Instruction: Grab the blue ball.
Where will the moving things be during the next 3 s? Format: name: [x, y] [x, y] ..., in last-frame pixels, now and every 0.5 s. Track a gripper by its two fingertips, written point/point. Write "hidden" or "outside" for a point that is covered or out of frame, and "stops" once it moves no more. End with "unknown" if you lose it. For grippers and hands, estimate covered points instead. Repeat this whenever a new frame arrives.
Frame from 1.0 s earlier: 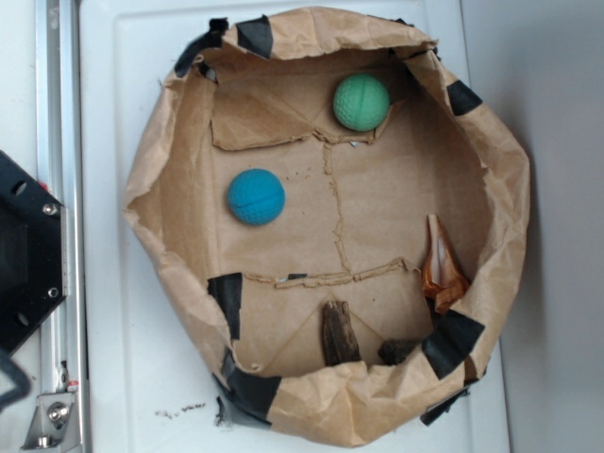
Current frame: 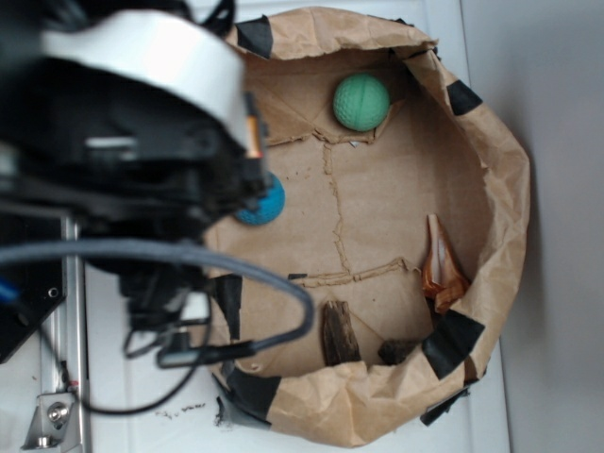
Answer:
black robot gripper: [118, 193]/[236, 189] [217, 203]/[318, 201] [241, 203]/[326, 203] [234, 196]/[306, 196] [228, 187]/[292, 187] [223, 176]/[286, 176] [219, 165]/[281, 165]

